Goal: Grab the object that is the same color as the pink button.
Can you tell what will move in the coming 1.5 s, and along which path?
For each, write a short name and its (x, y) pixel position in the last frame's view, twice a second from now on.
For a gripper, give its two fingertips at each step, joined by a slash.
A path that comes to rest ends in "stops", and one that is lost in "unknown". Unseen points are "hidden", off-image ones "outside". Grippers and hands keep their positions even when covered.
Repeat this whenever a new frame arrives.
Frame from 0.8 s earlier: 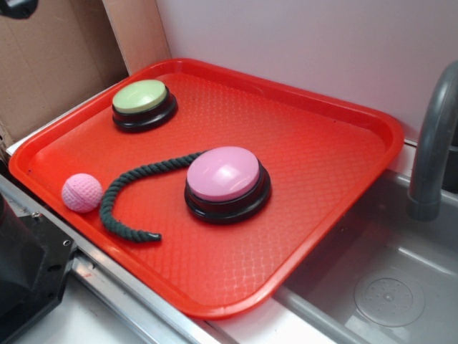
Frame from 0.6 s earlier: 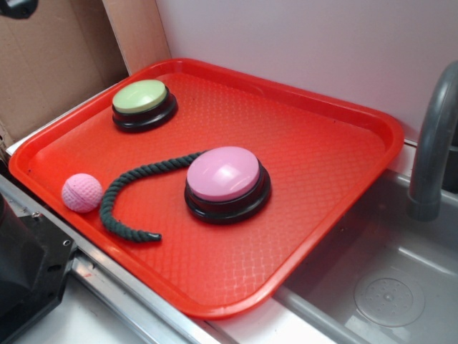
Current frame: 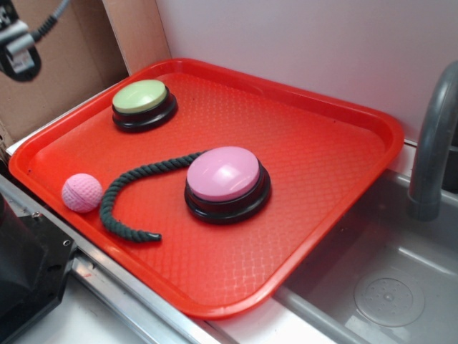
robot's right gripper: (10, 58)/(35, 74) (53, 132)/(76, 158) (69, 172)/(94, 200) (67, 186)/(87, 208)

